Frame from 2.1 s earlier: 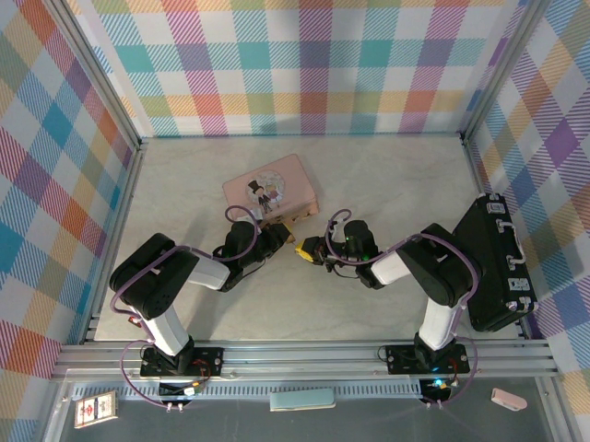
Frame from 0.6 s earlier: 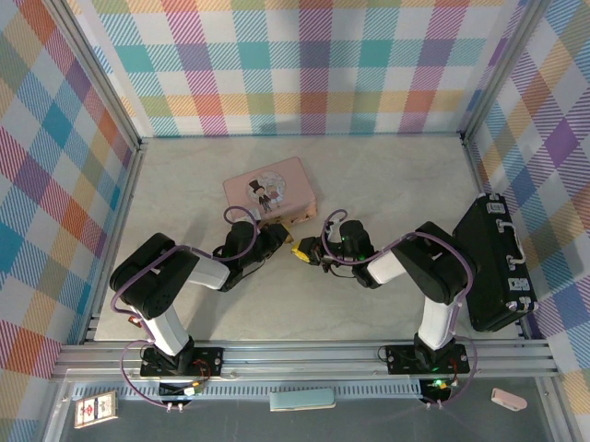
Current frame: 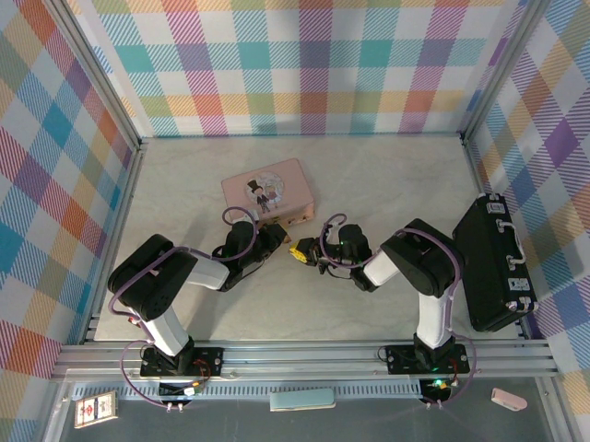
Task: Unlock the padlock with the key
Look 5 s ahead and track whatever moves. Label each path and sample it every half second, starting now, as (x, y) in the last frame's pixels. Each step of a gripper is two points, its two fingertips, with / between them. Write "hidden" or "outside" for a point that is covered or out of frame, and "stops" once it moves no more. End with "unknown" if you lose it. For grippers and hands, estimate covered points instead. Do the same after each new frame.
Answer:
pink tin box: (269, 196) (269, 198) (270, 199) (271, 200) (272, 201) (273, 202) (274, 203) (275, 205) stops
brass padlock: (285, 236) (285, 237) (286, 238) (286, 239) (287, 240) (288, 242) (288, 243) stops
robot's right gripper: (292, 247)/(292, 247) (293, 245)/(293, 245) (293, 245)/(293, 245) (294, 245)/(294, 245) (296, 244)/(296, 244) (295, 243)/(296, 249) (309, 246)/(314, 255) (307, 257)/(318, 255) (298, 265)/(308, 253) (291, 259)/(299, 250) (290, 255)/(295, 249)

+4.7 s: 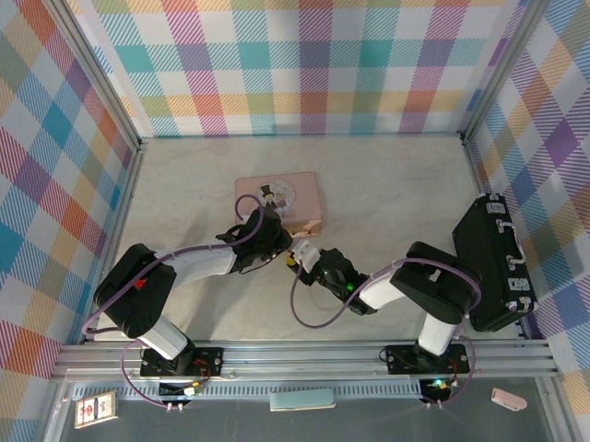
robot's left gripper: (287, 241)/(289, 239) (287, 241)/(289, 239) (287, 241)/(289, 239) (287, 242)/(289, 240) (286, 243)/(289, 241) (287, 243)/(289, 242) (281, 243)/(288, 238) (267, 241)/(280, 231) (222, 213)/(242, 202) (231, 213)/(251, 204) (237, 218)/(255, 208)
robot's right gripper: (289, 257)/(296, 248) (290, 255)/(295, 250) (292, 254)/(294, 251) (292, 255)/(293, 253) (292, 256)/(292, 255) (292, 258)/(292, 258) (292, 260)/(292, 260) (294, 262)/(294, 262) (291, 265)/(295, 265) (293, 254)/(303, 253) (289, 231)/(299, 229)

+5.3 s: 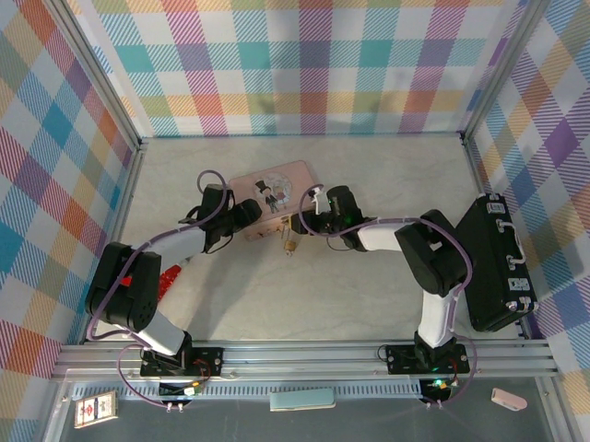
brass padlock: (289, 242) (289, 242) (289, 242) (289, 242) (289, 242) (288, 241) (286, 240) (284, 239) (283, 236) (281, 233) (289, 229)
small metal key: (289, 253) (289, 253) (289, 253) (288, 253) (287, 253) (284, 252) (281, 251) (278, 248) (276, 245) (275, 241) (280, 237)
robot's right gripper: (290, 221)/(299, 220) (292, 229)/(299, 229) (286, 228)/(291, 228) (285, 227)/(288, 227) (287, 226)/(288, 226) (288, 226)/(288, 226) (290, 225)/(291, 225) (290, 225)/(291, 225) (292, 224)/(292, 224) (295, 223)/(295, 223) (304, 220)/(304, 220)

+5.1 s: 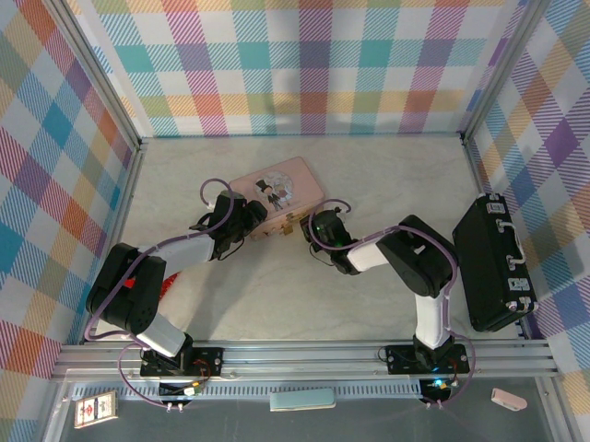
pink tin box: (277, 198) (278, 198) (284, 190) (293, 171) (295, 163) stops
brass padlock: (290, 228) (304, 231) (320, 234) (338, 242) (341, 254) (335, 264) (328, 273) (325, 272) stops
small metal key: (281, 236) (294, 239) (313, 244) (335, 256) (341, 267) (337, 278) (333, 288) (328, 285) stops
robot's left gripper: (245, 225)/(261, 212) (245, 225)/(261, 211) (249, 216)/(267, 203) (259, 187)/(279, 179) (253, 187)/(276, 180) (222, 220)/(248, 212) (205, 238)/(233, 229) (200, 242)/(228, 233) (197, 246)/(226, 237) (173, 246)/(206, 233) (150, 244)/(184, 228)
robot's right gripper: (304, 220)/(304, 220) (317, 222)/(317, 223) (332, 218)/(333, 219) (343, 229)/(343, 229) (350, 244)/(350, 244) (341, 254)/(341, 254) (328, 260)/(328, 260) (319, 261)/(319, 261) (316, 259)/(323, 257) (329, 246)/(342, 242) (341, 252)/(371, 240)

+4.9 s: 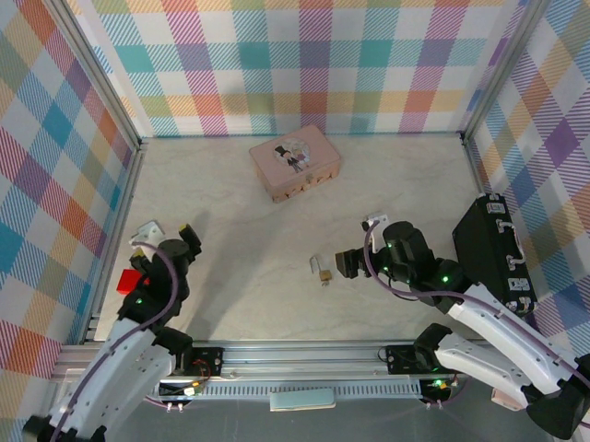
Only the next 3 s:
robot's left gripper: (146, 248)/(180, 229) (168, 224)/(202, 217) (184, 221)/(216, 219) (182, 219)/(213, 214) stops
robot's right gripper: (339, 254)/(369, 242) (349, 248)/(382, 235) (358, 235)/(390, 222) (380, 221)/(413, 216) (390, 217)/(420, 215) stops

